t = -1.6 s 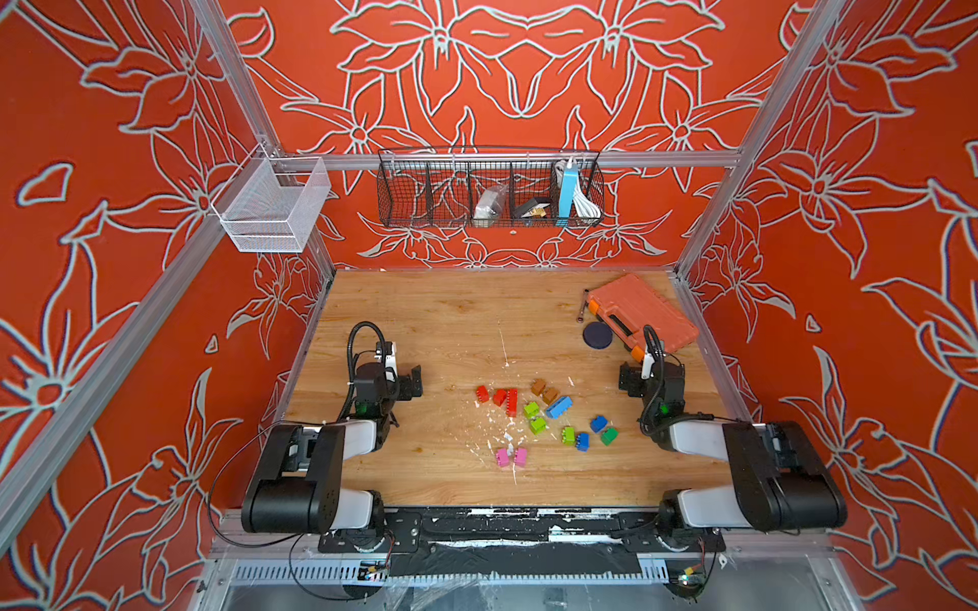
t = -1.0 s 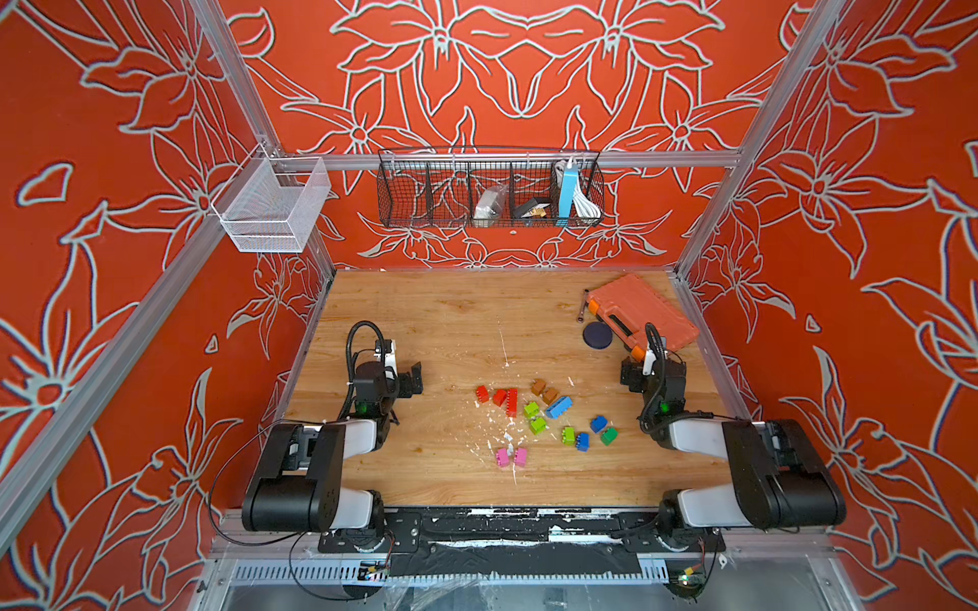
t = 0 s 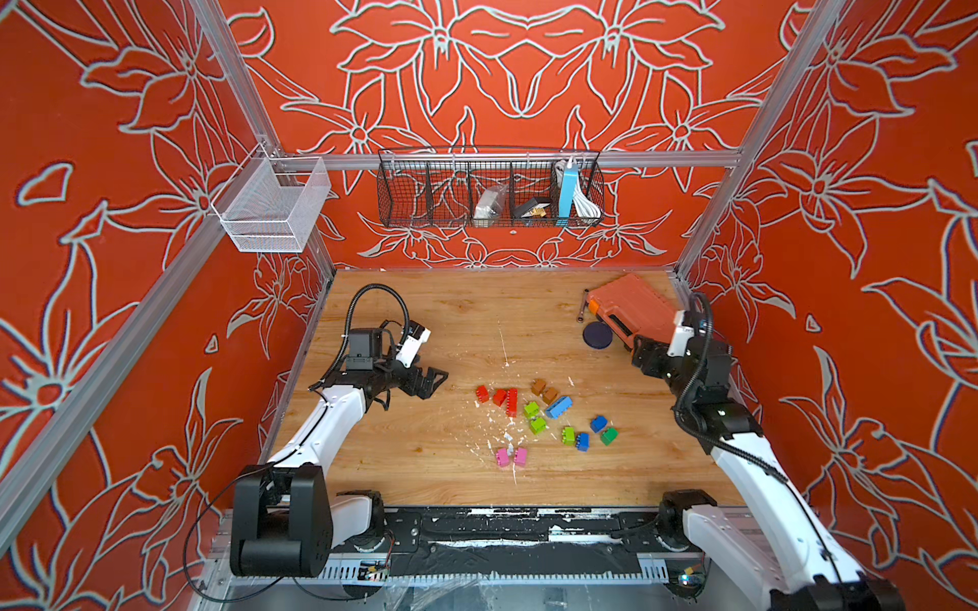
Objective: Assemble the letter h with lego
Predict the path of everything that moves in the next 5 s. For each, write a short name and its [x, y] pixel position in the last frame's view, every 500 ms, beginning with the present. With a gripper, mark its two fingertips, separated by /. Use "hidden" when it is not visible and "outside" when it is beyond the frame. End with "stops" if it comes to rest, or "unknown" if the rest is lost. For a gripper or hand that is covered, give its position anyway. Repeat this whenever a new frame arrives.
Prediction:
left gripper: [448, 374]/[428, 397] [468, 383]/[452, 401] [487, 391]/[477, 405] [486, 389]/[477, 401] [479, 379]/[473, 388] [476, 375]/[473, 382] [477, 369]/[473, 378] [469, 359]/[463, 378] [460, 357]/[466, 393] [469, 372]/[471, 398] [472, 377]/[471, 394]
right gripper: [633, 364]/[637, 339] [616, 383]/[614, 360] [599, 403]/[590, 382] [596, 404]/[585, 382] [565, 407]/[554, 383] [494, 404]/[499, 385] [476, 386]/[486, 372] [477, 381]/[484, 373] [476, 379]/[480, 369] [472, 382]/[476, 375] [471, 386]/[474, 376]

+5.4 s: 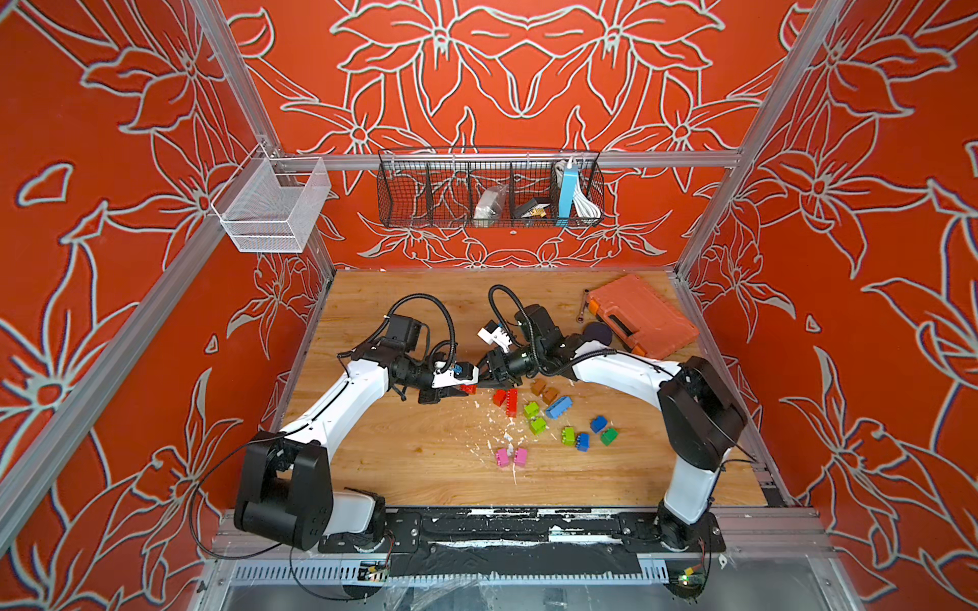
small red lego brick: [498, 396] [498, 396] [498, 396] hidden hidden hidden [495, 371] [491, 372] [489, 374] [484, 375] [465, 381]
left gripper: [471, 383]/[468, 394] [463, 394]/[460, 405] [460, 394]/[457, 409] [432, 365]/[437, 393] [438, 366]/[436, 377] [447, 355]/[443, 363] [483, 360]/[475, 374] [494, 364]/[485, 377] [494, 367]/[488, 377] [490, 371]/[485, 378] [473, 379]/[468, 388]
right gripper: [472, 388]/[474, 376] [515, 390]/[516, 377] [516, 400]/[510, 385] [504, 406]/[491, 393] [504, 408]/[492, 395] [506, 403]/[498, 392] [493, 382]/[498, 372] [488, 378]/[495, 368] [487, 380]/[494, 369] [487, 383]/[496, 368] [496, 396]/[508, 382]

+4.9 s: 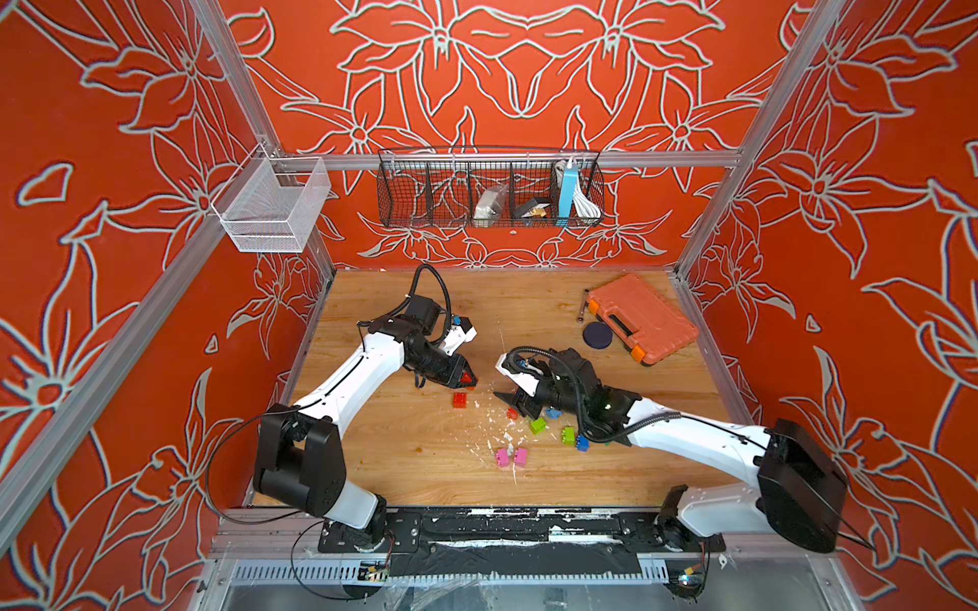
small red lego brick: [466, 379] [461, 391] [458, 396] [457, 398] [457, 400] [457, 400] [457, 400] [457, 401] [457, 402] [457, 402] [462, 390]
left gripper: [475, 377]/[469, 385] [465, 388]/[464, 400] [462, 392]/[460, 405] [462, 392]/[457, 403] [460, 395]/[454, 406] [460, 397]/[453, 408] [461, 397]/[452, 408] [462, 398]/[454, 408] [463, 400]/[455, 409] [463, 400]/[455, 409] [468, 387]/[460, 397]
right gripper: [494, 394]/[504, 374] [504, 406]/[524, 414] [510, 414]/[536, 434] [510, 418]/[540, 439] [510, 421]/[541, 442] [510, 423]/[541, 444] [510, 423]/[541, 445] [510, 423]/[541, 445] [508, 423]/[539, 445] [507, 423]/[538, 445] [520, 407]/[544, 430]

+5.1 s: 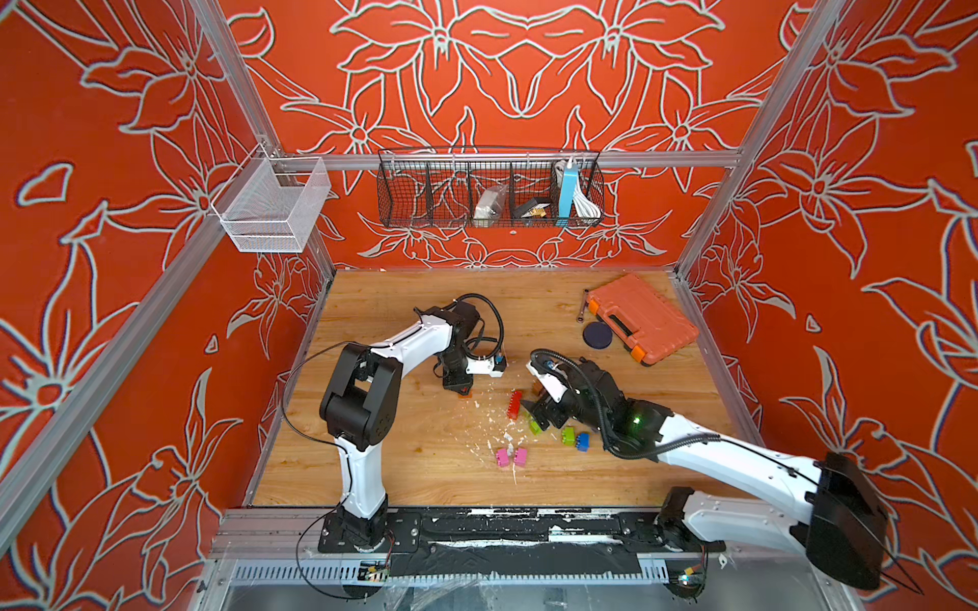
long red lego brick: [513, 405] [513, 405] [513, 405] [513, 405] [513, 405] [513, 405] [494, 390] [489, 415] [487, 417] [481, 420] [475, 418]
left gripper: [469, 385]/[462, 394] [478, 376]/[471, 385] [468, 359]/[463, 373] [451, 379]/[429, 394] [449, 388]/[423, 405] [455, 390]/[426, 405] [452, 391]/[459, 422] [481, 409]/[469, 432] [487, 411]/[478, 422] [483, 414]/[472, 425] [474, 411]/[466, 428]
right gripper: [523, 403]/[546, 428] [535, 400]/[552, 423] [521, 385]/[533, 402] [511, 395]/[527, 403] [503, 405]/[523, 409] [503, 406]/[520, 409] [491, 393]/[501, 391] [486, 414]/[495, 414] [486, 414]/[495, 417] [495, 406]/[509, 414] [523, 387]/[543, 395]

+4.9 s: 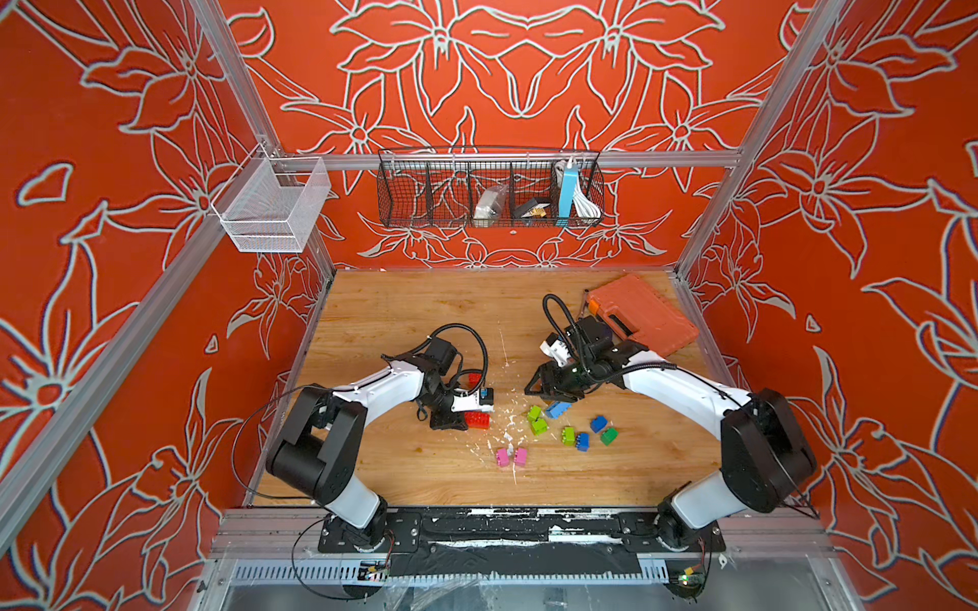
left gripper: [475, 411]/[466, 428] [468, 409]/[466, 429] [438, 383]/[427, 401] [409, 354]/[405, 379] stops
right gripper: [524, 391]/[544, 399] [518, 373]/[538, 379] [472, 377]/[495, 378] [463, 380]/[485, 380] [464, 380]/[483, 380] [465, 390]/[482, 394] [466, 402]/[482, 409] [467, 408]/[484, 413] stops

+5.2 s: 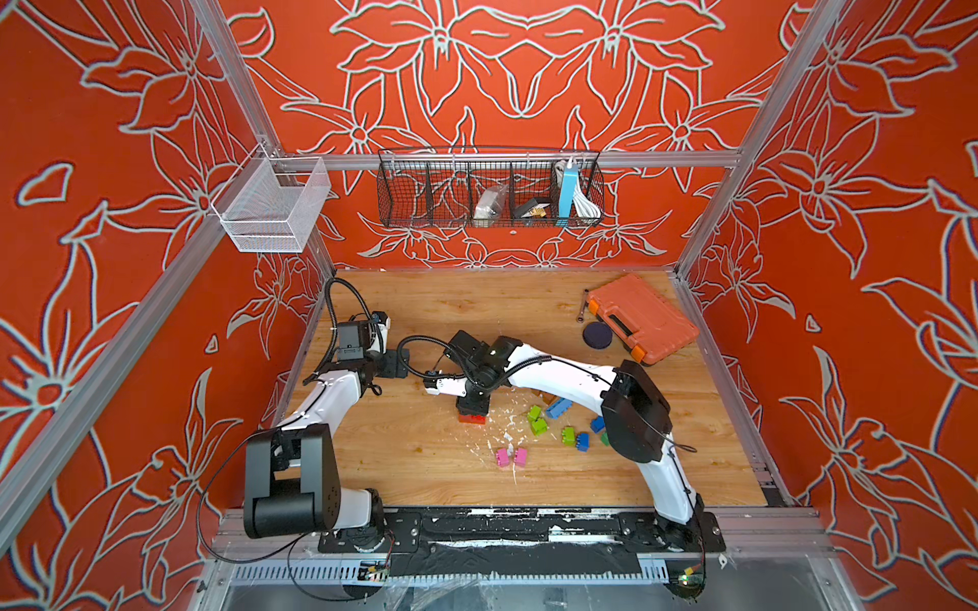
long red lego brick: [472, 417] [483, 401] [499, 380] [510, 371] [513, 367] [513, 367] [513, 367] hidden hidden hidden [513, 367]
small brown lego brick: hidden hidden [538, 386] [538, 386] [538, 386] hidden hidden hidden [463, 376] hidden hidden
left gripper: [408, 351]/[406, 377] [409, 351]/[406, 377] [410, 351]/[407, 377] [410, 352]/[408, 378] [414, 354]/[409, 381] [420, 350]/[411, 374] [426, 347]/[414, 368] [447, 354]/[438, 372] [463, 362]/[457, 377] [465, 372]/[458, 382] [475, 380]/[468, 388]
right gripper: [462, 409]/[481, 414] [472, 393]/[490, 399] [485, 371]/[502, 380] [496, 367]/[510, 378] [522, 368]/[535, 382] [521, 377]/[534, 389] [520, 386]/[533, 396] [486, 383]/[497, 383] [458, 380]/[467, 372] [458, 383]/[471, 371] [495, 408]/[501, 385]

